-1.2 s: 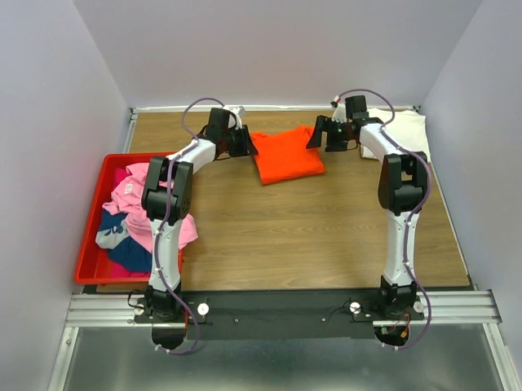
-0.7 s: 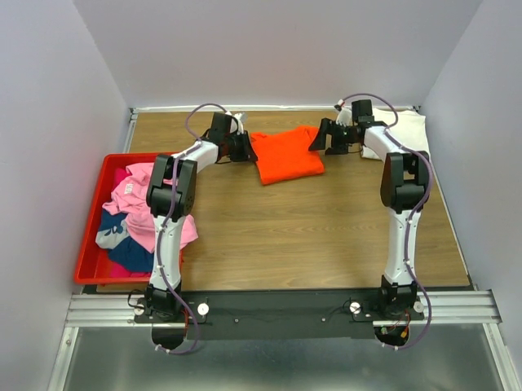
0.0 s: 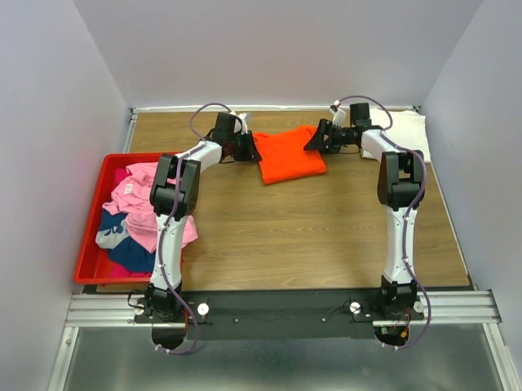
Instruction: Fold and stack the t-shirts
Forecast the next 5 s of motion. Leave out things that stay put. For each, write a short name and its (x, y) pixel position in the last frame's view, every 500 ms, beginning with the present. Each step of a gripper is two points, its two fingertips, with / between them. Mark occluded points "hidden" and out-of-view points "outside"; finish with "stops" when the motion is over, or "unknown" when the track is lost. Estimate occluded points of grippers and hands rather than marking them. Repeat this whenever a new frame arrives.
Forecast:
folded orange t-shirt: (290, 155) (290, 156) (291, 156) (323, 141) (336, 132) (352, 126) (373, 115) (380, 116) (384, 118) (386, 127) (386, 129)
robot's left gripper: (259, 159)/(260, 158) (263, 158)/(265, 158) (261, 158)/(266, 158) (255, 159)/(261, 159) (252, 170)/(258, 169) (251, 171)/(258, 170) (251, 171)/(258, 170) (251, 171)/(258, 170) (251, 171)/(258, 170) (251, 172)/(257, 171) (249, 158)/(256, 158)
robot's right gripper: (303, 151)/(313, 153) (296, 157)/(299, 158) (302, 156)/(302, 156) (337, 142)/(337, 142) (351, 124)/(351, 124) (364, 116)/(364, 116) (382, 105)/(382, 105) (392, 106)/(392, 106) (399, 107)/(399, 107) (399, 108)/(426, 106) (393, 120)/(420, 119)

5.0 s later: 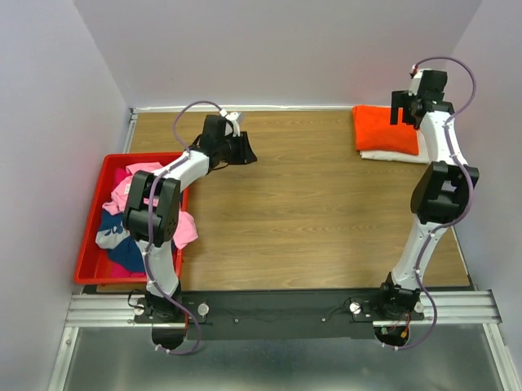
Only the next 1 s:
robot's left gripper: (249, 158)/(256, 158) (242, 141)/(250, 141) (227, 142)/(235, 141)
robot's right gripper: (393, 120)/(420, 119) (345, 134)/(368, 133) (302, 163)/(323, 160)

